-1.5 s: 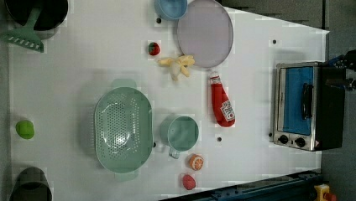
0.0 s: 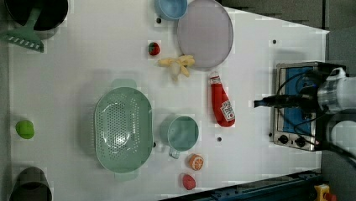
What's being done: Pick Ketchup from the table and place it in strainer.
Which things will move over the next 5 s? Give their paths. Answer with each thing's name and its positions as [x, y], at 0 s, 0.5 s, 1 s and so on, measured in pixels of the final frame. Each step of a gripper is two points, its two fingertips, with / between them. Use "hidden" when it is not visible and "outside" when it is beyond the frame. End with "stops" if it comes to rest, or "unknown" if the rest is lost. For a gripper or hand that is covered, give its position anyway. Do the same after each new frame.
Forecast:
red plush ketchup bottle: [222, 103] [222, 103] [222, 103] [224, 104] [228, 106] [232, 108] [237, 108] [241, 108] [209, 116] [158, 129] [136, 133]
black robot gripper: [254, 104]/[263, 101] [241, 105]/[250, 103] [228, 107]/[237, 105] [221, 110]/[232, 107] [222, 114]/[235, 111] [222, 118]/[238, 114] [224, 119]/[241, 116] [226, 120]/[245, 118] [193, 129]/[213, 128] [141, 143]/[161, 142] [123, 144]/[141, 143]

